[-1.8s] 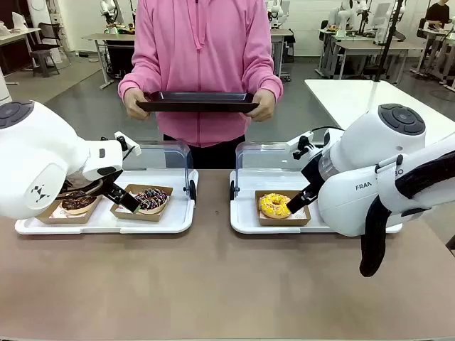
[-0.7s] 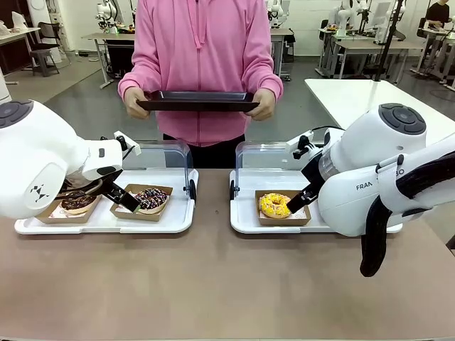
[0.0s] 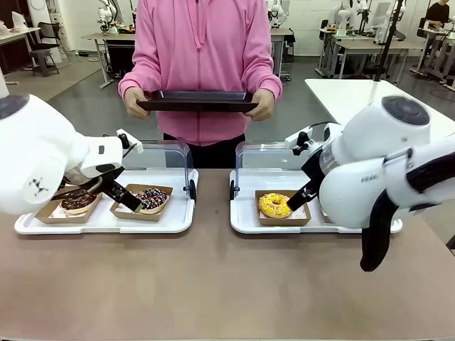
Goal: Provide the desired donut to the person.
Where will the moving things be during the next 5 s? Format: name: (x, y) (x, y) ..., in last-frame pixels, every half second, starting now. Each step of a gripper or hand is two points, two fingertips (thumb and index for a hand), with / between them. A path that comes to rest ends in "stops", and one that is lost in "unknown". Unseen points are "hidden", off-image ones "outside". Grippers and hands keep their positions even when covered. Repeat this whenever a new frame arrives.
dark serving tray: (198, 102) (198, 102) (198, 102) (198, 102) (198, 102) (198, 102) (204, 102) (218, 103) (225, 103) (225, 103) (219, 100)
hand on the left: (148, 101)/(150, 113) (147, 100)/(149, 113) (147, 100)/(149, 113) (147, 101)/(149, 113) (147, 101)/(150, 113) (148, 101)/(151, 113) (154, 102)/(156, 114) (161, 109)/(160, 124) (159, 120)/(147, 140) (159, 120)/(146, 141) (155, 119)/(146, 141)
hand on the right: (252, 102)/(245, 114) (252, 102)/(244, 114) (252, 102)/(245, 114) (252, 102)/(245, 114) (253, 102)/(245, 114) (254, 103)/(246, 115) (259, 104)/(251, 116) (271, 106)/(263, 117) (277, 106)/(266, 118) (277, 105)/(265, 117) (273, 104)/(261, 115)
robot's left gripper: (138, 210)/(116, 194) (78, 176)/(64, 161) outside outside outside outside outside stops
robot's right gripper: (313, 191)/(290, 208) (377, 163)/(368, 184) (434, 162)/(435, 186) (437, 153)/(435, 173) (436, 142)/(434, 163) stops

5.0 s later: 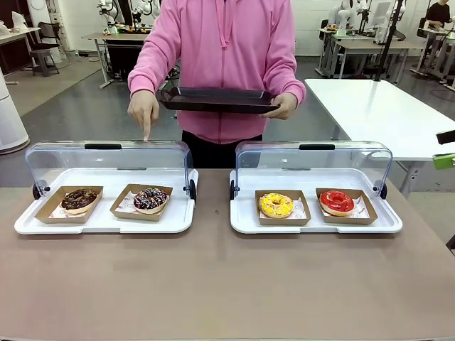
chocolate donut with colorful sprinkles in paper box: (143, 202) (143, 202) (143, 202) (143, 202) (143, 202) (143, 202) (143, 202) (145, 201) (143, 197) (133, 188) (120, 176)
hand on the left: (155, 119)/(146, 141) (152, 119)/(146, 141) (154, 121)/(146, 141) (155, 122)/(146, 141) (155, 121)/(146, 141) (153, 120)/(146, 141) (153, 120)/(146, 141) (153, 120)/(146, 141) (153, 123)/(147, 139) (155, 121)/(150, 132) (159, 115)/(153, 123)
hand on the right: (273, 104)/(261, 115) (269, 103)/(257, 114) (270, 102)/(259, 114) (271, 102)/(261, 113) (273, 102)/(262, 114) (274, 104)/(263, 115) (277, 104)/(265, 116) (277, 104)/(265, 117) (276, 104)/(265, 116) (274, 103)/(266, 114) (271, 102)/(269, 112)
robot's left gripper: outside (71, 203)/(73, 178) (95, 226)/(107, 200) (95, 227)/(108, 200) (113, 219)/(122, 194) (118, 217)/(123, 205) (122, 215)/(123, 212) (124, 215)/(124, 214) (117, 218)/(117, 218) (110, 193)/(110, 192) (60, 184)/(61, 183)

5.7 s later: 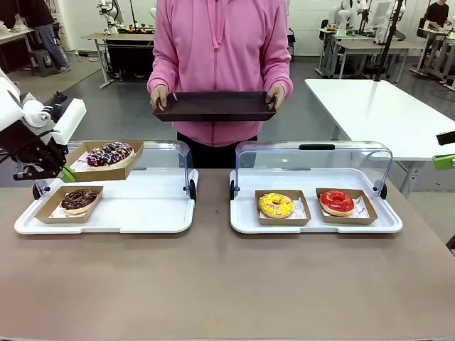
chocolate donut with colorful sprinkles in paper box: (103, 160) (103, 160) (103, 160) (104, 157) (107, 153) (135, 135) (164, 117) (177, 121) (175, 126) stops
dark serving tray: (215, 107) (211, 115) (208, 128) (207, 134) stops
hand on the left: (165, 106)/(156, 110) (155, 111)/(148, 120) (142, 119)/(142, 131) (137, 123)/(140, 135) stops
hand on the right: (267, 102)/(274, 109) (270, 111)/(276, 117) (273, 124)/(279, 130) (274, 130)/(281, 136) (274, 129)/(280, 136) stops
robot's left gripper: (72, 180)/(72, 179) (72, 180)/(72, 179) (72, 180)/(72, 179) (72, 180)/(72, 179) (76, 174)/(76, 174) (113, 131)/(113, 131) (143, 123)/(143, 123) (156, 130)/(156, 129) (156, 135)/(158, 129) (151, 136)/(156, 122) (147, 138)/(155, 121)

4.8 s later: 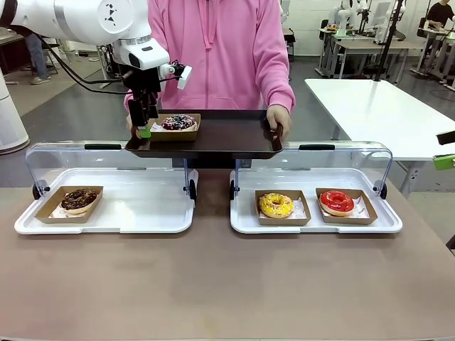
chocolate donut with colorful sprinkles in paper box: (173, 126) (173, 122) (173, 118) (175, 115) (179, 113) (182, 110) (182, 110) (180, 109) (178, 109) (177, 108) (175, 106)
dark serving tray: (205, 134) (204, 129) (202, 125) (204, 121) (206, 119) (209, 116) (209, 115) (207, 114) (205, 114) (204, 114) (201, 112)
hand on the left: (135, 125)/(139, 136) (135, 122)/(139, 132) (136, 119)/(139, 129) (142, 116)/(143, 126) (149, 112)/(147, 123) (157, 109)/(152, 119) (157, 108)/(152, 118) (154, 109)/(149, 117) (152, 109)/(146, 117) (151, 109)/(145, 115) (149, 106)/(143, 113)
hand on the right: (274, 129)/(280, 136) (270, 123)/(277, 134) (267, 118)/(273, 133) (266, 116)/(271, 129) (265, 115)/(270, 125) (264, 114)/(269, 121) (264, 113)/(269, 120) (262, 112)/(268, 119) (261, 111)/(267, 119) (281, 116)/(289, 125) (331, 124)/(344, 138)
robot's left gripper: (147, 137)/(155, 120) (147, 138)/(155, 120) (147, 138)/(155, 120) (147, 138)/(155, 120) (92, 125)/(106, 110) (28, 155)/(43, 132) (31, 166)/(37, 144) (31, 162)/(32, 141) (34, 160)/(34, 141) (31, 160)/(31, 140) (29, 162)/(27, 142)

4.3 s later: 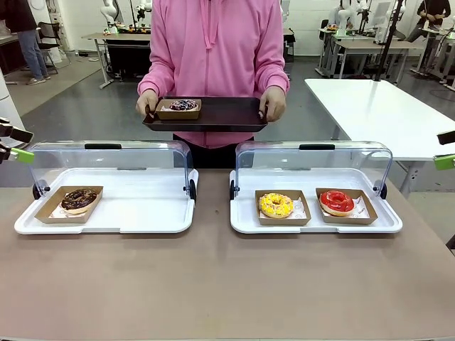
hand on the left: (152, 109)/(146, 117) (150, 107)/(144, 114) (152, 105)/(146, 112) (161, 104)/(154, 110) (162, 104)/(155, 110) (156, 105)/(149, 112) (151, 106)/(144, 113) stops
hand on the right: (261, 112)/(267, 120) (311, 121)/(322, 133) (341, 126)/(354, 141) (339, 127)/(354, 142) (338, 128)/(353, 143) (337, 128)/(353, 143) stops
robot's right gripper: (437, 141)/(434, 163) (437, 141)/(434, 163) (437, 141)/(434, 163) (437, 141)/(434, 163) (437, 141)/(434, 163) (411, 149)/(413, 174) (392, 187)/(407, 216) (389, 192)/(407, 222) (383, 193)/(400, 222) (375, 195)/(391, 223) (364, 193)/(376, 221)

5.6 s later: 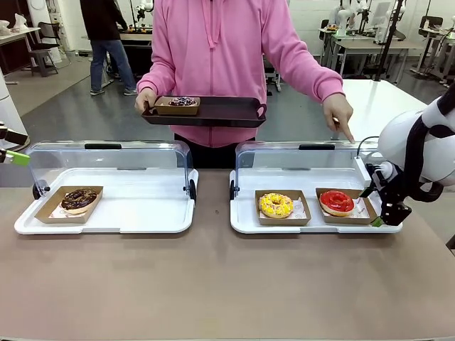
chocolate donut with colorful sprinkles in paper box: (178, 106) (178, 106) (178, 106) (178, 106) (177, 105) (177, 105) (174, 106) (172, 106) (173, 111) (174, 116) (176, 121)
red glazed donut in paper box: (346, 206) (346, 206) (343, 204) (340, 202) (344, 203) (361, 189) (376, 169) stops
dark serving tray: (204, 112) (205, 112) (205, 112) (205, 112) (203, 111) (203, 111) (199, 111) (197, 113) (200, 118) (203, 125) (207, 132)
hand on the left: (151, 107)/(144, 114) (152, 107)/(144, 114) (152, 107)/(144, 114) (152, 107)/(144, 114) (150, 106)/(143, 112) (150, 106)/(143, 113) (148, 106)/(141, 113) (147, 106)/(139, 114) (142, 110)/(136, 119) (137, 115)/(134, 125) (132, 121)/(131, 131)
hand on the right: (335, 130)/(353, 143) (335, 130)/(353, 143) (335, 130)/(353, 143) (334, 130)/(353, 143) (322, 124)/(334, 136) (280, 112)/(277, 125) (257, 110)/(258, 121) (253, 112)/(256, 122) (262, 118)/(265, 127) (272, 123)/(276, 132) (283, 129)/(287, 138)
robot's right gripper: (362, 198)/(373, 224) (360, 196)/(370, 222) (359, 205)/(366, 223) (360, 214)/(362, 218) (364, 217)/(364, 218) (392, 205)/(392, 205) (420, 188)/(420, 188) (416, 184)/(417, 185) stops

